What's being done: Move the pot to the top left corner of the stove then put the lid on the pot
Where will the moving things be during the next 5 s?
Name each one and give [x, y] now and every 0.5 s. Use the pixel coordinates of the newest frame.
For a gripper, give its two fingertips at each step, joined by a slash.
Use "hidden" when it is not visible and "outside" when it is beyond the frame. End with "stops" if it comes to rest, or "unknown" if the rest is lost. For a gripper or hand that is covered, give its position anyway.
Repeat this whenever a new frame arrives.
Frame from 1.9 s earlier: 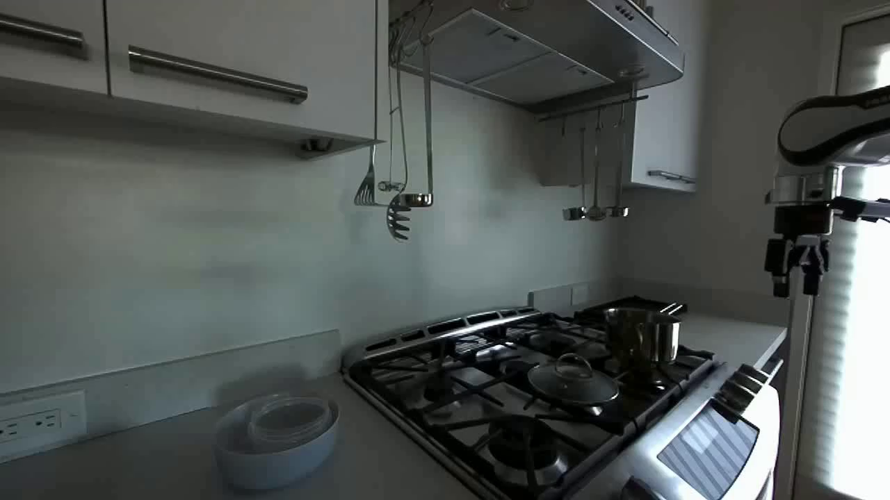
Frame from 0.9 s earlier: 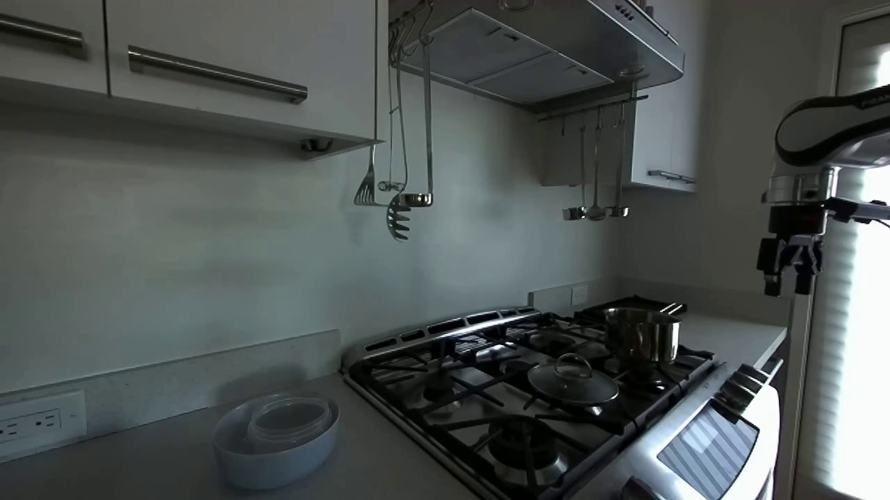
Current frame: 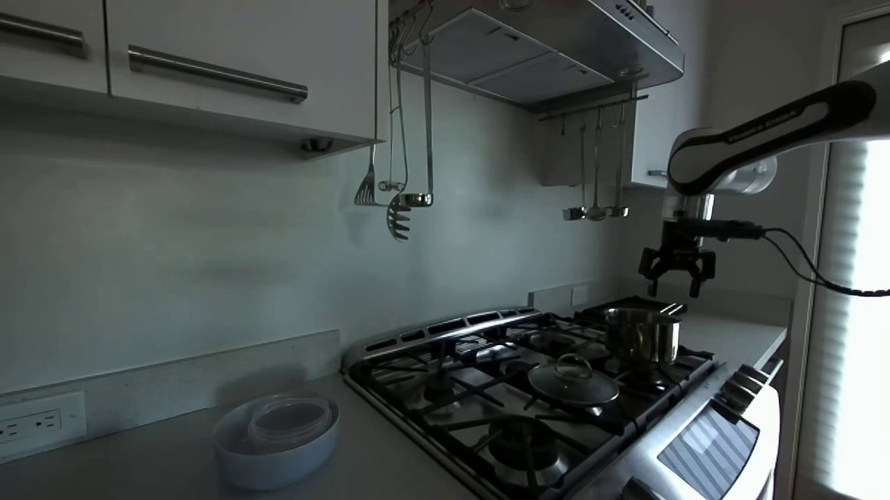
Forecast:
stainless steel pot: [642, 336] [642, 336] [642, 336] [642, 336] [642, 336] [641, 336] [638, 336] [632, 335] [618, 333] [611, 331] [606, 329]
gripper: [691, 297]/[653, 296] [652, 310]/[615, 308] [628, 314]/[593, 312] [629, 316]/[593, 314] [623, 323]/[591, 320] [609, 328]/[597, 326] [603, 328]/[601, 327] [599, 327]/[597, 327] [582, 325]/[579, 325] stops

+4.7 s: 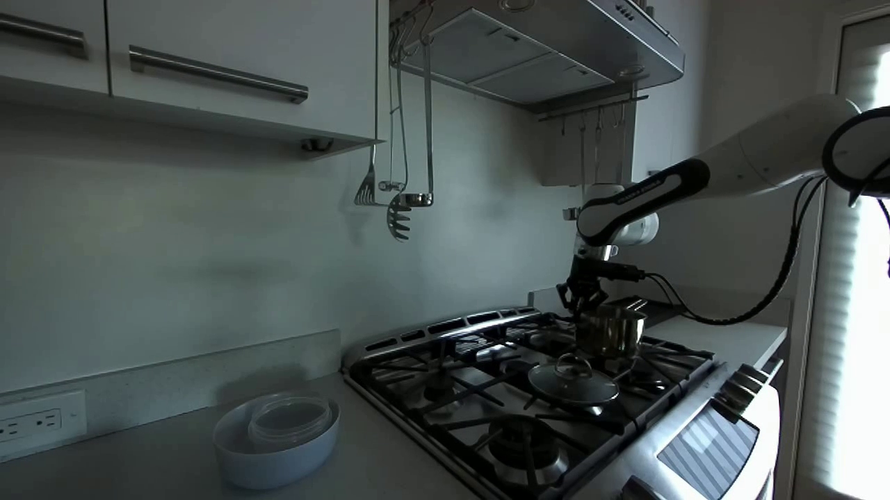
stainless steel pot: [610, 331] [604, 328] [598, 326] [588, 322] [580, 319] [579, 317] [577, 318] [570, 315] stops
gripper: [576, 323]/[573, 322] [575, 323]/[573, 323] [566, 323]/[563, 322] [559, 320]/[557, 320] [554, 318]/[552, 318] [553, 315]/[551, 315] [552, 315]/[550, 315] [543, 308]/[541, 308] stops

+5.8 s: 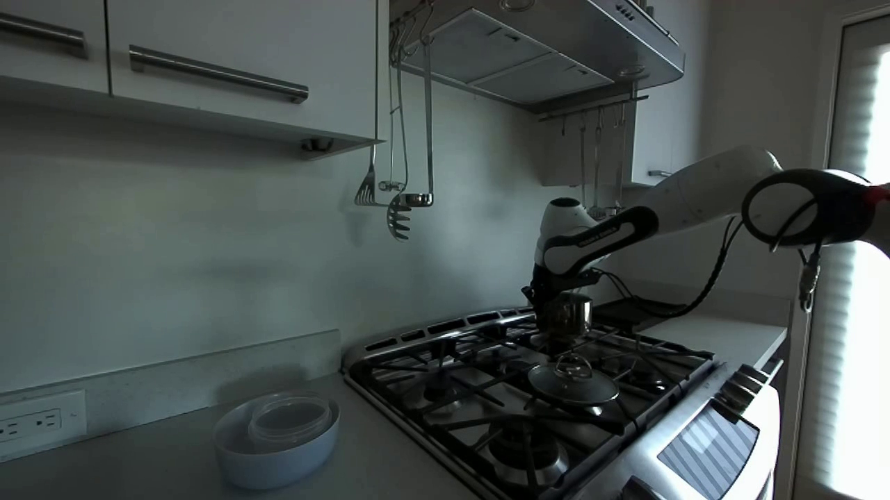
gripper: [537, 310]/[535, 311] [539, 310]/[536, 310] [545, 300]/[528, 305] [544, 276]/[519, 278] [550, 269]/[524, 270] [551, 272]/[528, 270] [529, 273]/[509, 263] [547, 290]/[532, 276] [578, 316]/[565, 310] [590, 337]/[578, 338] [590, 345]/[579, 354]

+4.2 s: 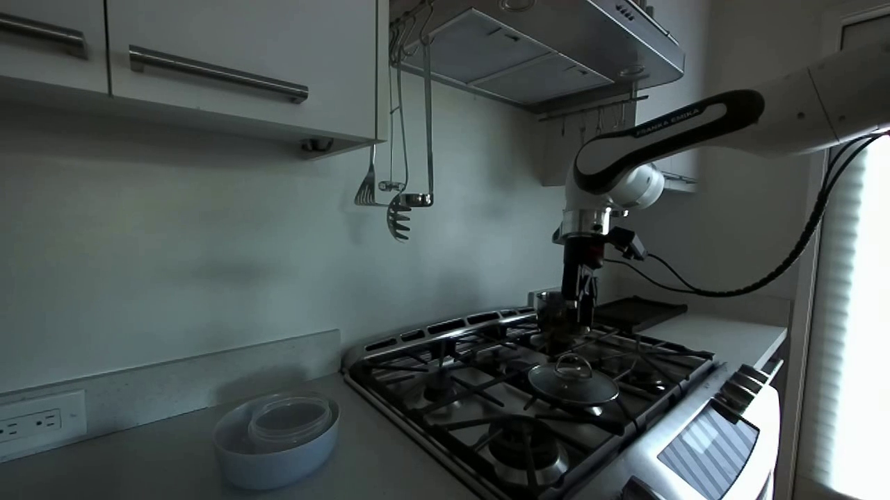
glass lid with metal handle: [573, 381] [573, 381] [573, 381] [573, 381] [573, 381] [573, 381] [574, 372] [575, 358] [577, 334] [580, 322] [581, 321]
gripper: [586, 326]/[573, 323] [588, 340]/[578, 345] [587, 348]/[575, 359] [585, 357]/[575, 366] [580, 355]/[568, 367] [576, 364]/[569, 371] [573, 364]/[572, 365] [574, 348]/[573, 349] [579, 319]/[578, 320] [582, 312]/[580, 313] [584, 312]/[582, 312]

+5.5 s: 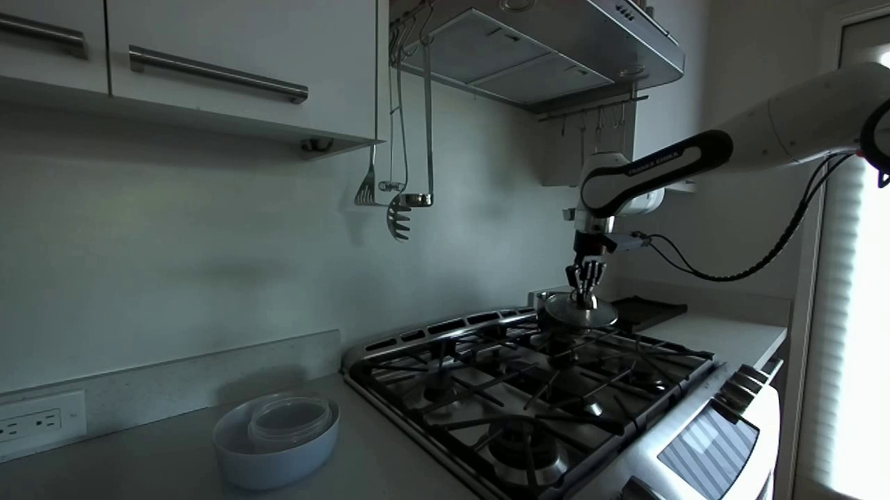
glass lid with metal handle: [580, 310] [571, 303] [564, 299] stops
gripper: [582, 300]/[580, 300] [573, 294]/[570, 294] [566, 292]/[563, 292] [560, 289]/[558, 289] stops

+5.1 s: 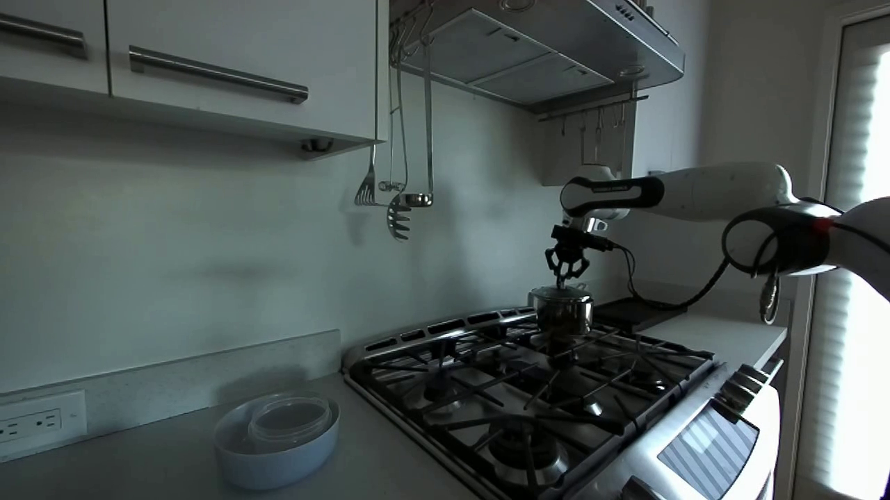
gripper: [560, 285]/[558, 284] [563, 285]/[560, 284] [563, 285]/[560, 284] [565, 286]/[562, 285] [564, 287]/[562, 286] [564, 287]/[562, 286] [567, 287]/[554, 284] [582, 273]/[553, 268] [586, 269]/[556, 263] [596, 261]/[565, 256] [612, 255]/[581, 251]

